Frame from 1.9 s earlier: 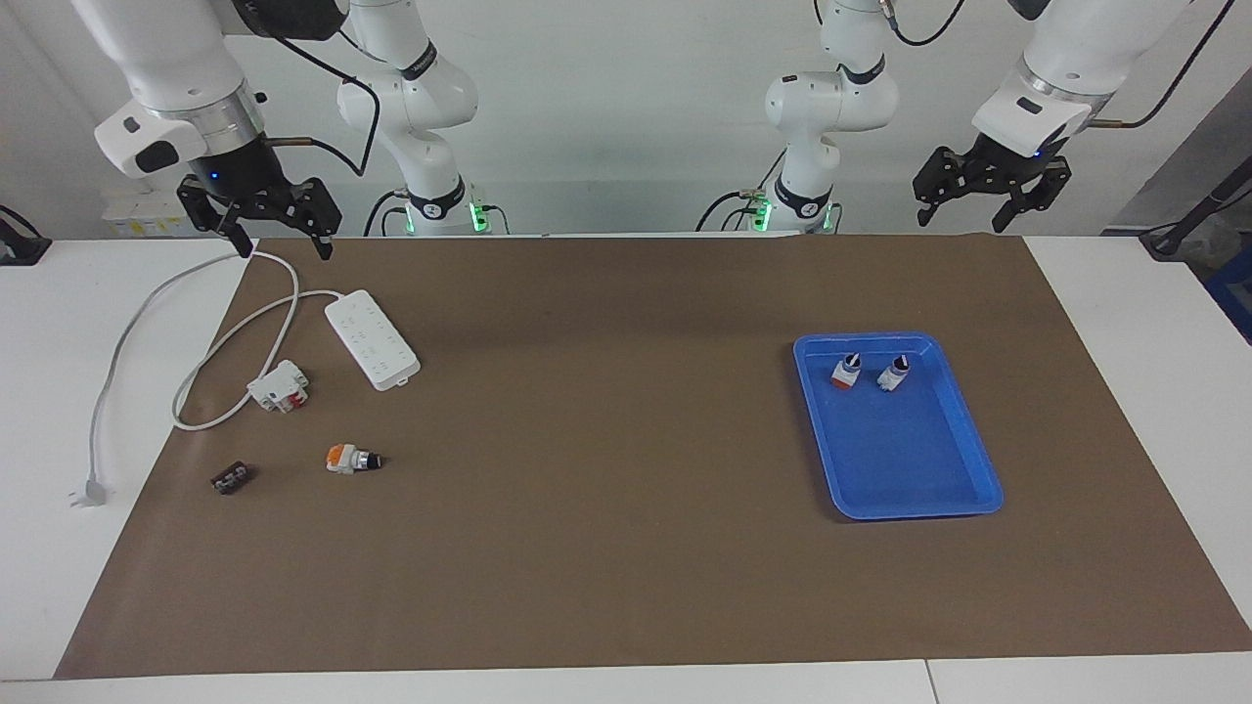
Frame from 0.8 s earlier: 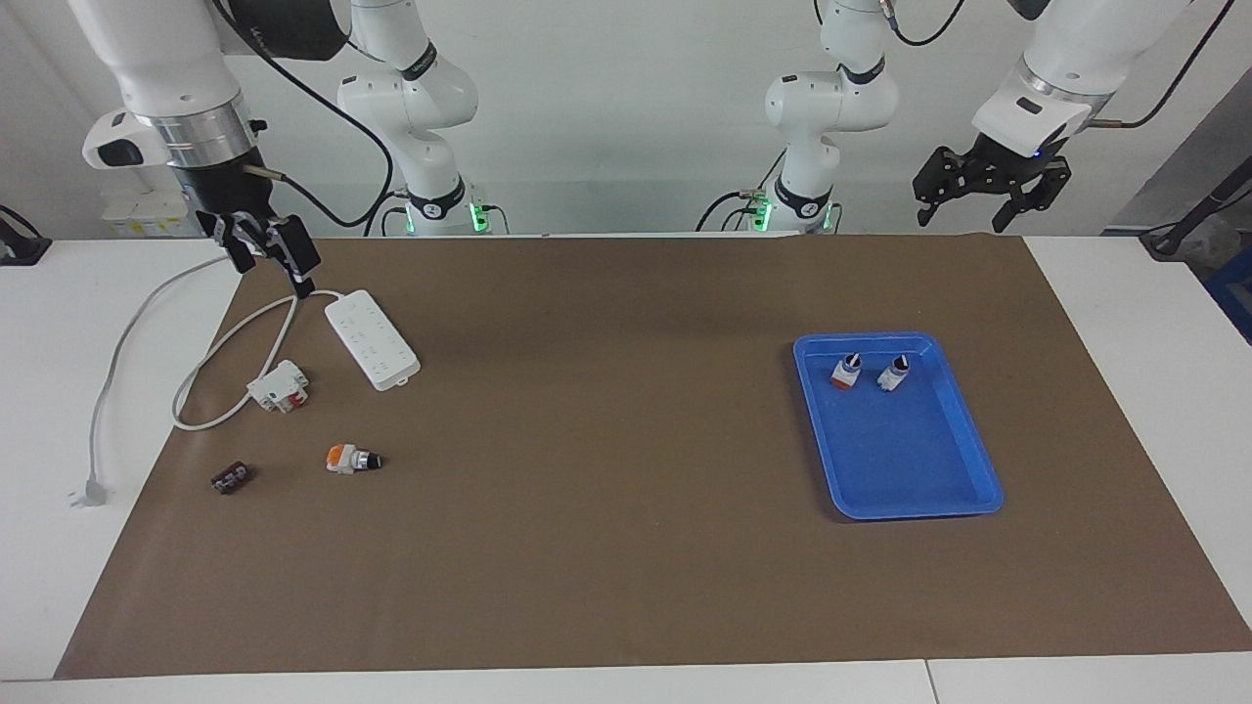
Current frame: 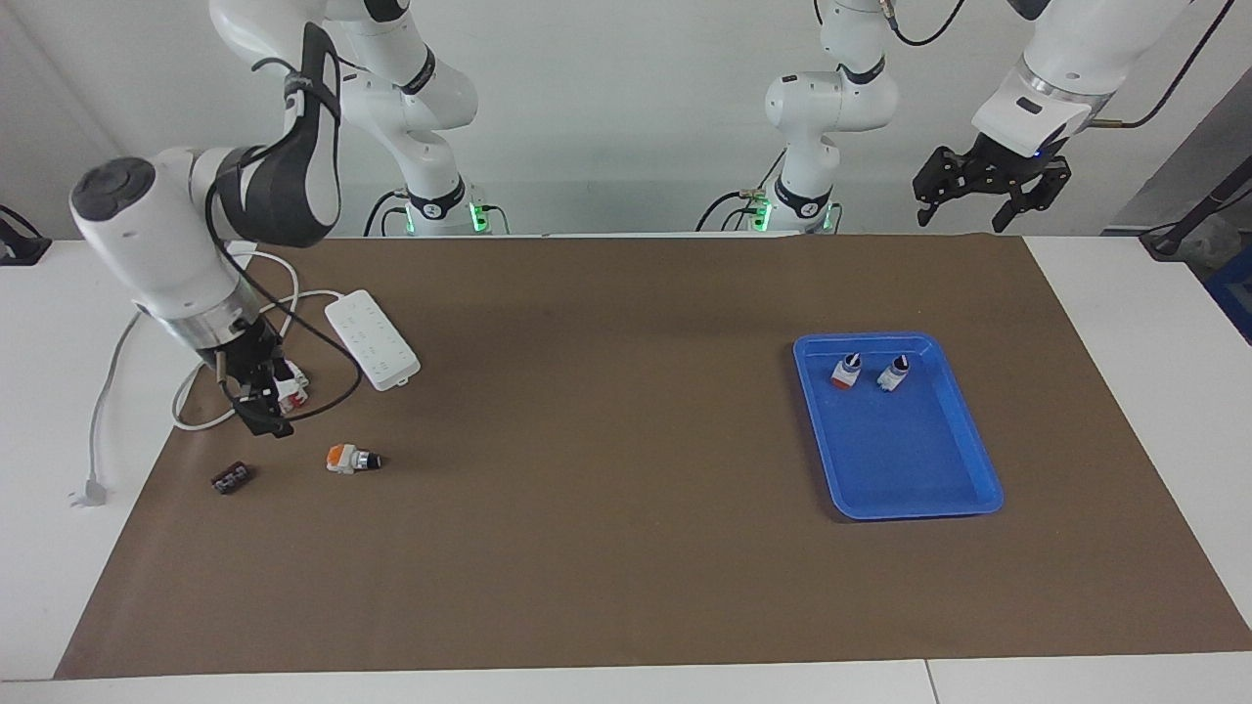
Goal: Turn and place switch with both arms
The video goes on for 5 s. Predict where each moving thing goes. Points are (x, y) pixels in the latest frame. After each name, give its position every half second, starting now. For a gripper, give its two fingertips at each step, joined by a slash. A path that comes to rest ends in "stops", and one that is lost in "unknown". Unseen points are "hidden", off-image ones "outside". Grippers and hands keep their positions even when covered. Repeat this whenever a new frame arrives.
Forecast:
orange and white rotary switch with black knob: (354, 460) (354, 460) (355, 460) (356, 460) (380, 444) (454, 391) (612, 318) (724, 265) stops
robot's left gripper: (927, 220)/(997, 225) (927, 220)/(997, 225) (927, 220)/(997, 225) (927, 220)/(997, 225) (927, 220)/(997, 225) (927, 220)/(997, 225) (915, 216)/(984, 222) (835, 222)/(882, 224) (778, 239)/(801, 228) (760, 249)/(772, 239) (753, 251)/(762, 245)
robot's right gripper: (292, 392)/(288, 444) (326, 419)/(325, 471) (332, 433)/(331, 484) (350, 439)/(351, 483) (357, 452)/(359, 473) (447, 387)/(446, 410) (638, 314)/(643, 336) (722, 262)/(732, 282) stops

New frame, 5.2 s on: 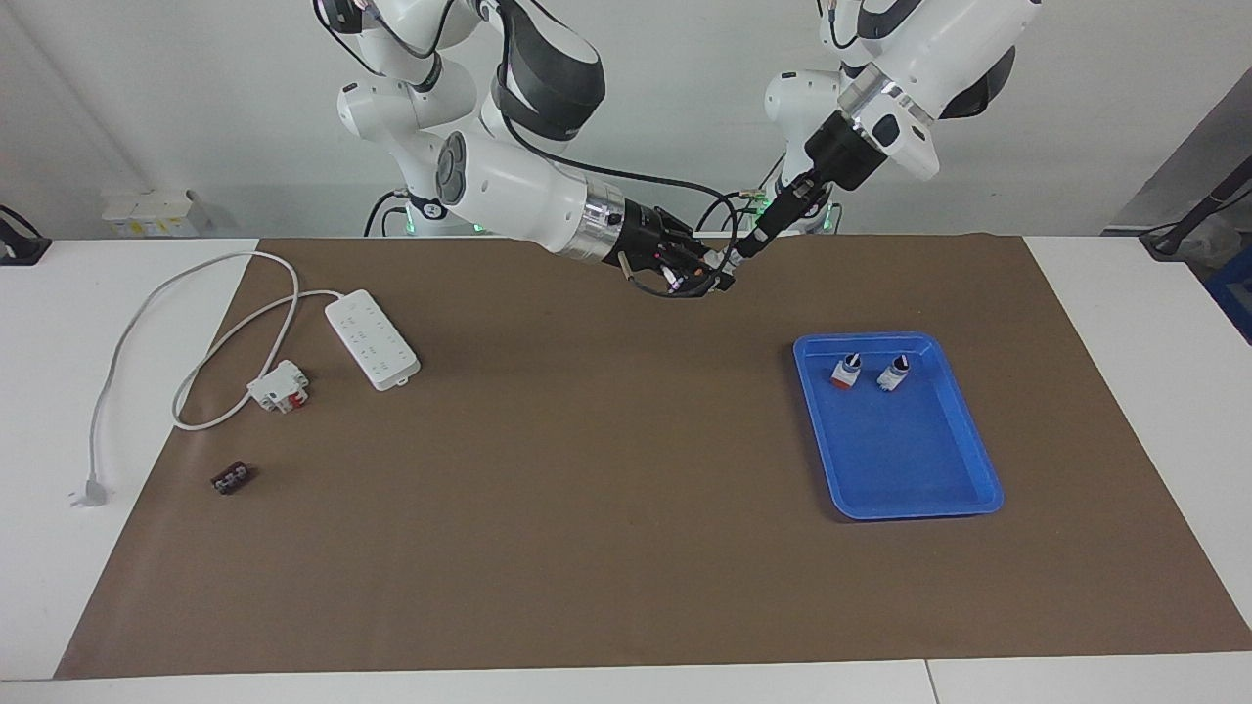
orange and white rotary switch with black knob: (722, 262) (720, 262) (720, 262) (720, 262) (720, 262) (720, 261) (720, 260) (724, 264) (732, 272) (809, 332) (867, 413)
robot's left gripper: (747, 251)/(756, 245) (739, 253)/(747, 248) (744, 250)/(746, 249) (743, 247)/(747, 250) (741, 244)/(747, 249) (741, 243)/(747, 248) (741, 243)/(747, 247) (742, 244)/(748, 249) (762, 256)/(768, 260) (822, 305)/(828, 308) (878, 400)/(885, 402)
robot's right gripper: (719, 262)/(729, 282) (719, 261)/(728, 281) (717, 261)/(726, 281) (718, 261)/(727, 281) (719, 260)/(728, 280) (719, 260)/(728, 280) (719, 259)/(728, 279) (703, 250)/(718, 277) (580, 235)/(610, 265) (412, 298)/(463, 317) (296, 310)/(366, 323)

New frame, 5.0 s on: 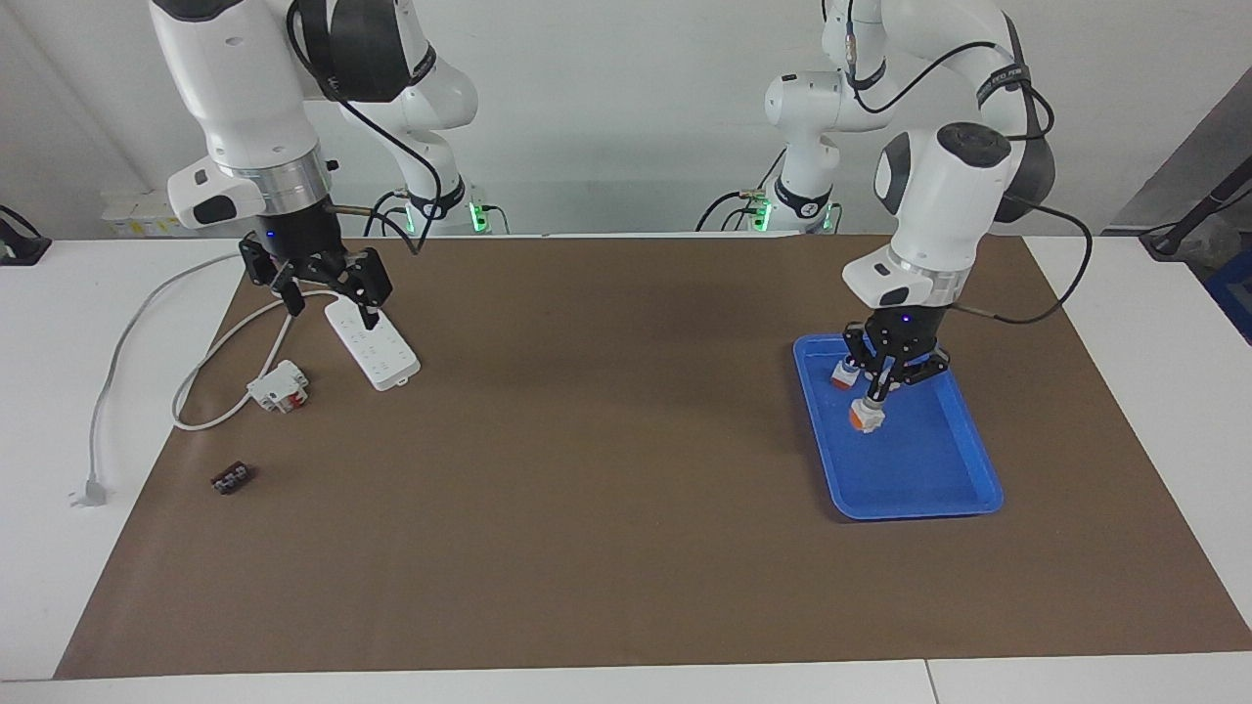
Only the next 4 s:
orange and white rotary switch with black knob: (867, 411) (876, 443) (869, 436) stops
robot's left gripper: (877, 394)/(883, 396) (880, 427)/(886, 430) (869, 403)/(914, 422) (903, 345)/(967, 363) (950, 270)/(1021, 283) (959, 248)/(1033, 262) (956, 241)/(1029, 253) (951, 235)/(1021, 242) (936, 227)/(1005, 233)
robot's right gripper: (301, 312)/(370, 324) (269, 285)/(335, 293) (264, 264)/(330, 272) (271, 264)/(338, 271) (271, 264)/(338, 271) (271, 264)/(338, 271) (271, 264)/(338, 271) (268, 264)/(334, 271) (258, 265)/(324, 273)

